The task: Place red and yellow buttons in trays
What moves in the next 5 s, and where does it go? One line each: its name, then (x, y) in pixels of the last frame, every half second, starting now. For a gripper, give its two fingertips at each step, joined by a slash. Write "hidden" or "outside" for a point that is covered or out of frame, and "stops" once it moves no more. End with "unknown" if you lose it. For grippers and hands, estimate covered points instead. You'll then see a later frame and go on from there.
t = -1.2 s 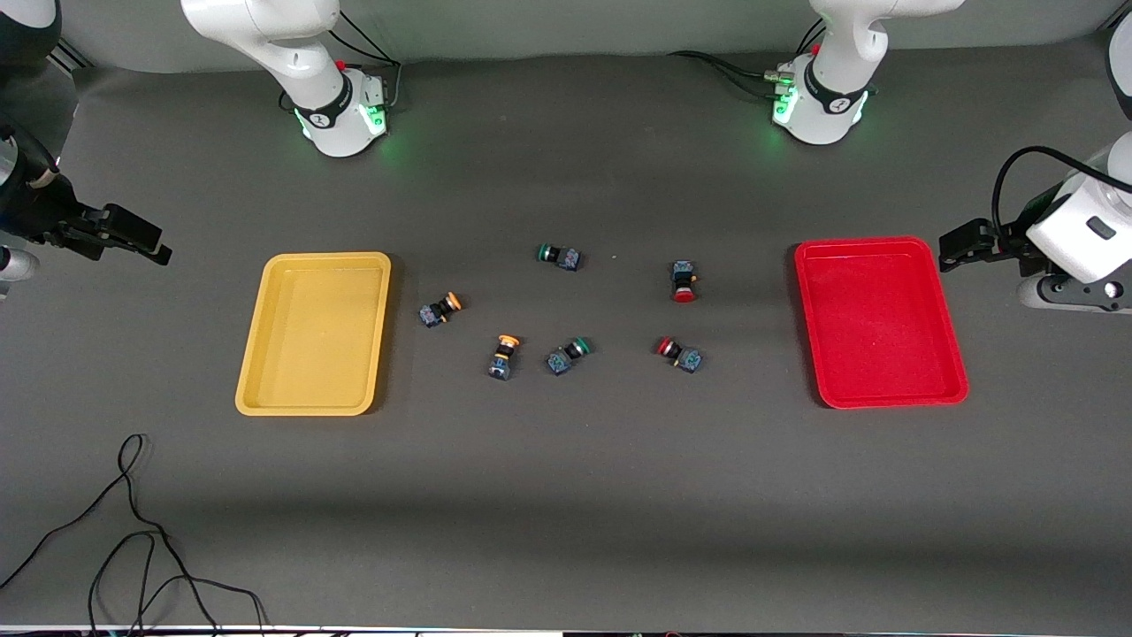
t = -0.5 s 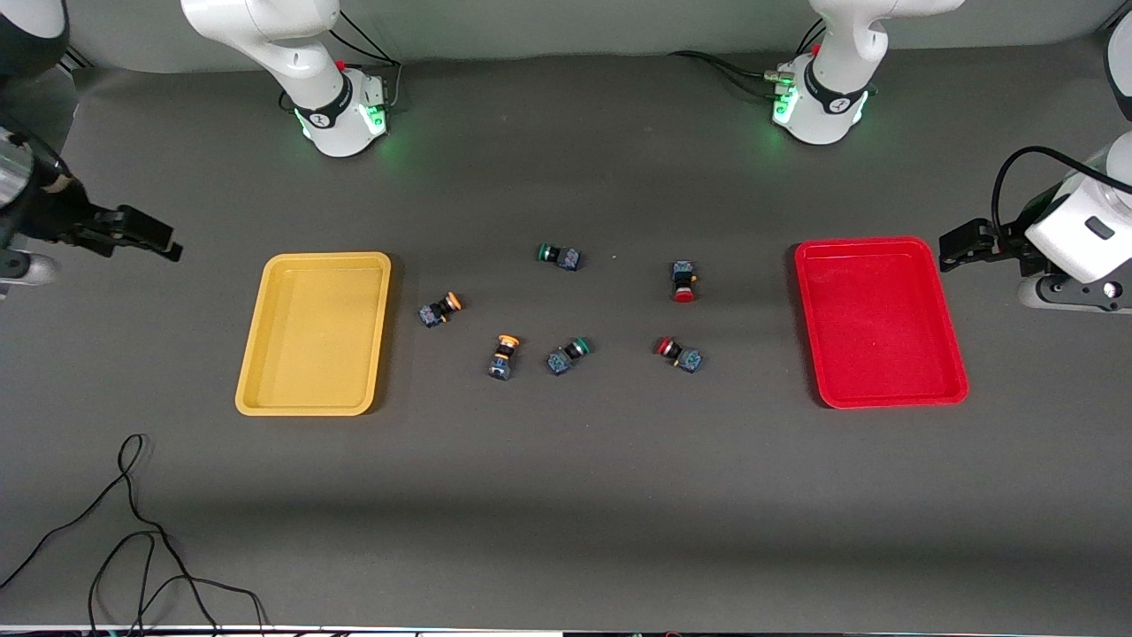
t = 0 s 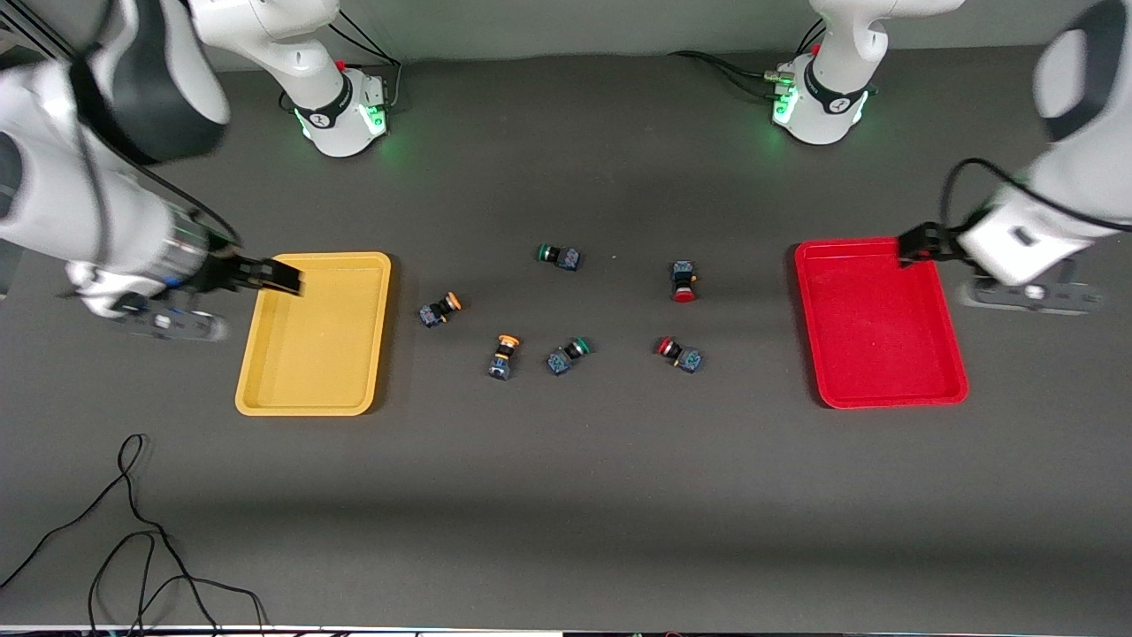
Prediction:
yellow push button: (440, 310) (440, 310) (440, 310) (440, 308) (440, 304) (419, 303) (373, 304) (327, 304) stops
red push button: (683, 281) hidden hidden hidden hidden hidden hidden (890, 303) (866, 317) (852, 326) (854, 326)
robot's left gripper: (902, 263)/(971, 267) (714, 247)/(773, 249) (671, 267)/(724, 269) (662, 290)/(708, 292) (664, 289)/(700, 289) (674, 296)/(689, 295) (734, 295)/(754, 292) (881, 316)/(900, 314) (854, 332)/(870, 330) (849, 336)/(898, 333) (835, 338)/(890, 328)
robot's right gripper: (239, 285)/(297, 289) (358, 291)/(405, 305) (404, 297)/(444, 314) (411, 310)/(447, 327) (423, 317)/(443, 327) (386, 309)/(404, 316) (308, 306)/(335, 314) (315, 322)/(359, 333) (434, 334)/(479, 346) (477, 365)/(518, 374) (488, 372)/(506, 375)

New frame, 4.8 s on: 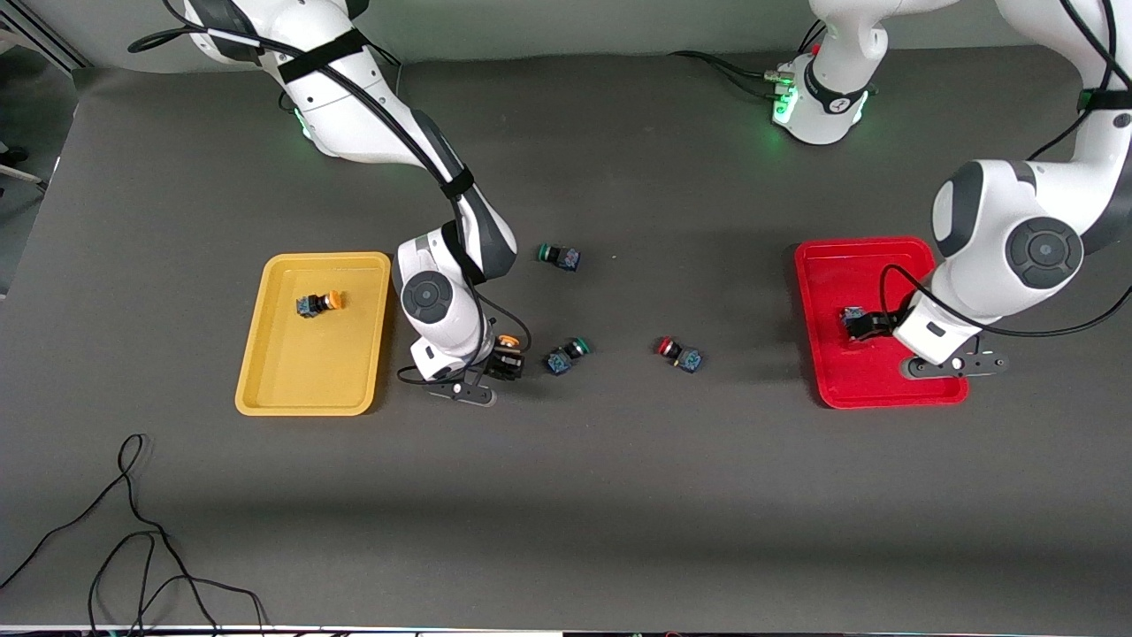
yellow push button: (506, 356) (461, 354) (326, 357) (335, 356) (328, 356) stops
red push button: (679, 354) (679, 354) (679, 354) (679, 354) (684, 355) (720, 346) (894, 307) (937, 321) (907, 327) stops
robot's left gripper: (864, 337)/(920, 332) (761, 337)/(806, 312) (688, 360)/(717, 324) (679, 375)/(704, 340) (685, 374)/(696, 359) (724, 365)/(744, 353) (896, 321)/(921, 318) (924, 330)/(947, 331) (908, 329)/(945, 331) (968, 310)/(1028, 313) (976, 280)/(1045, 286)
robot's right gripper: (483, 370)/(511, 376) (455, 371)/(471, 374) (310, 372)/(327, 375) (306, 361)/(333, 366) (300, 361)/(334, 367) (249, 344)/(295, 352) (186, 300)/(238, 302) (151, 258)/(207, 258) (142, 240)/(199, 241) (139, 234)/(197, 235) (134, 247)/(195, 247)

